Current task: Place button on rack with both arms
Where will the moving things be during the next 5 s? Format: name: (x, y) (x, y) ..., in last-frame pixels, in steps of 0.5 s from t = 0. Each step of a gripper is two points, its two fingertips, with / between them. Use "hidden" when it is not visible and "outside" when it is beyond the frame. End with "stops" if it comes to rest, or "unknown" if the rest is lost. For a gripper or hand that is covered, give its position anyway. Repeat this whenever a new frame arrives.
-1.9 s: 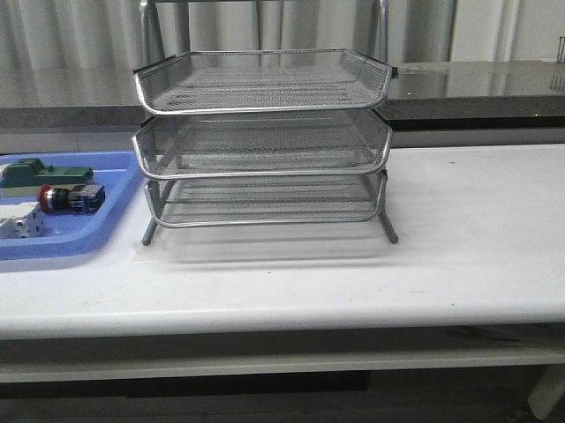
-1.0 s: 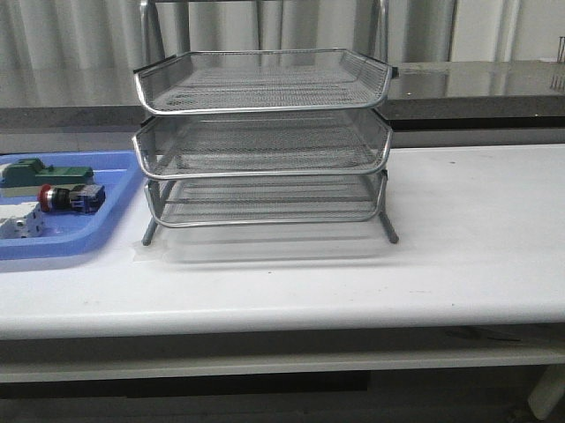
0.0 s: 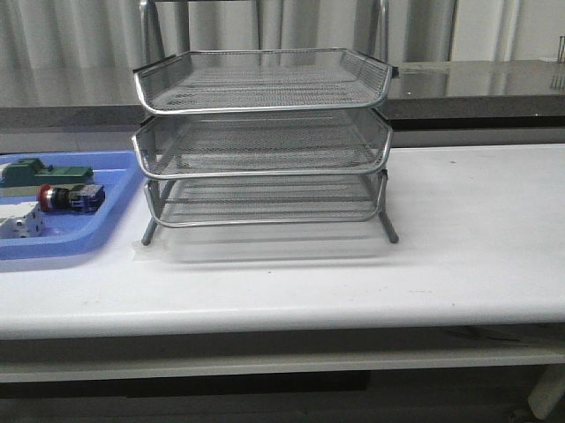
middle silver mesh tray: (262, 144) (262, 144) (262, 144) (262, 144) (262, 144) (262, 144) (262, 144) (261, 143) (260, 147) (259, 154) (259, 166)
robot's right gripper: outside outside outside (521, 107)/(562, 137) (415, 141)/(446, 167) (378, 141)/(405, 163) (363, 153)/(389, 174) (369, 159)/(379, 167) (366, 159)/(376, 167) (381, 178)/(391, 187) (404, 207)/(414, 214)

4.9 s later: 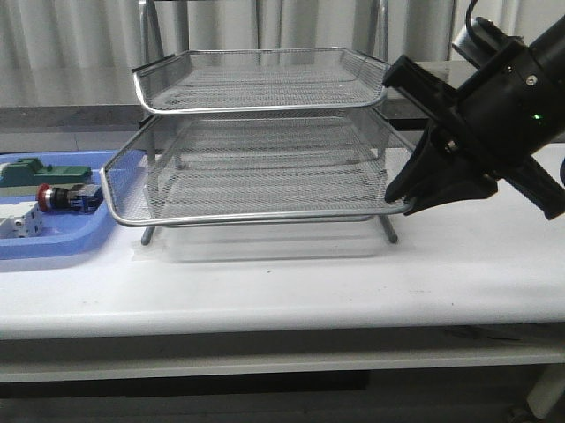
robot's right gripper: (400, 198)/(412, 207) (404, 206)/(415, 215) (411, 158)/(449, 182) (522, 128)/outside outside outside outside stops

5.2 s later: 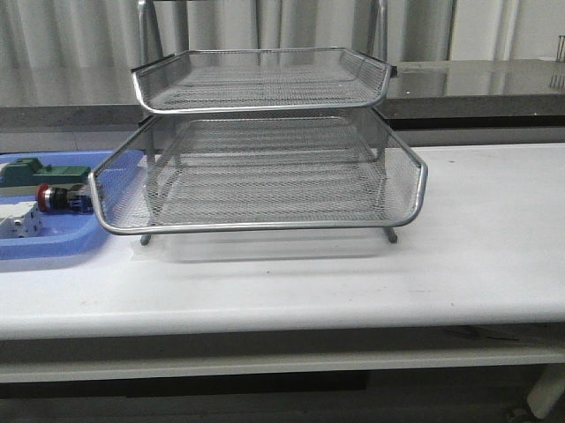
red-capped push button: (71, 198) (71, 198) (71, 198) (71, 198) (71, 198) (71, 198) (71, 198) (71, 198) (71, 198) (69, 195) (62, 148)
robot's left gripper: outside outside outside outside outside/(12, 109) (31, 132)/(47, 152) (57, 169)/(71, 190) (62, 193)/(74, 215) (63, 200)/(75, 222) (65, 206)/(71, 217) (56, 147)/(66, 157)

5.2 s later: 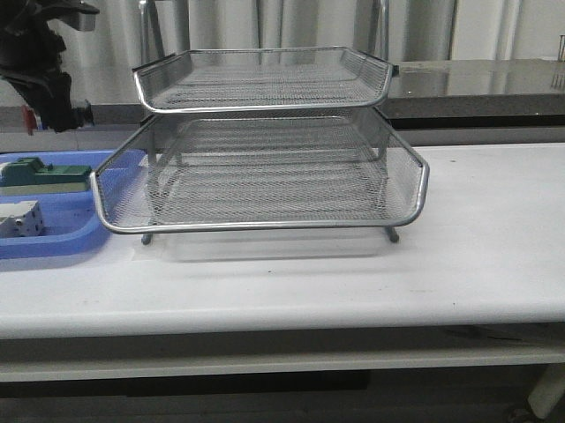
red-capped push button: (58, 117) (56, 73) (53, 28) (90, 26) (185, 87) (245, 136) (249, 164) (250, 178) stops
robot's left gripper: (46, 117)/(57, 127) (1, 24)/(17, 33) outside (108, 7)/(121, 14) (203, 86)/(213, 96) (244, 152)/(254, 165) (246, 169)/(256, 182) (245, 178)/(260, 199) (235, 155)/(253, 176) (158, 40)/(182, 58) outside

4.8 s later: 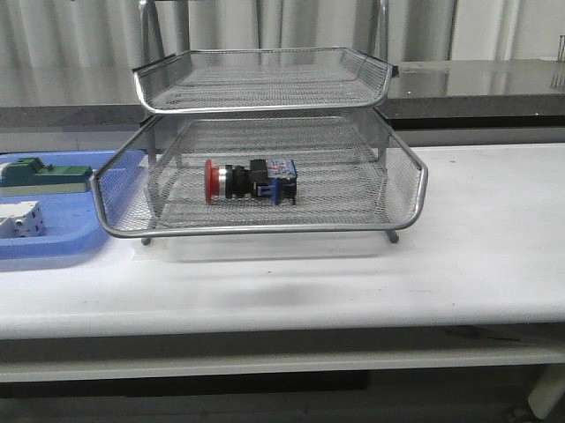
robot's right gripper: outside outside outside outside outside outside outside outside (491, 140)/(491, 140) (325, 264)/(325, 264) (274, 305)/(274, 305)

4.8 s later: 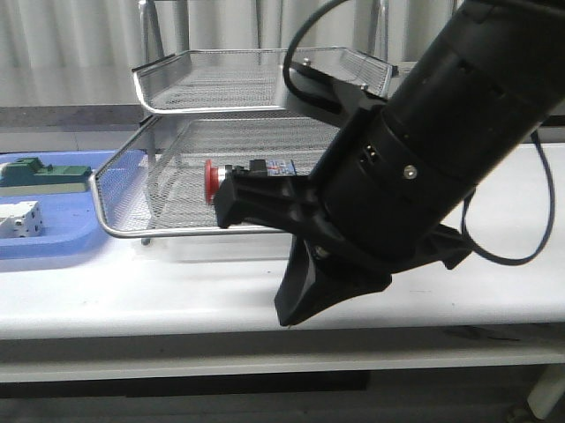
middle silver mesh tray: (260, 173) (261, 171) (262, 156) (262, 144) stops
red-capped push button: (250, 182) (252, 180) (253, 160) (255, 144) stops
robot's right gripper: (290, 308)/(290, 308) (246, 288)/(246, 288) (230, 253)/(230, 253) (285, 199)/(285, 199) (299, 187)/(299, 187) (315, 182)/(315, 182) (423, 110)/(423, 110) outside outside outside outside

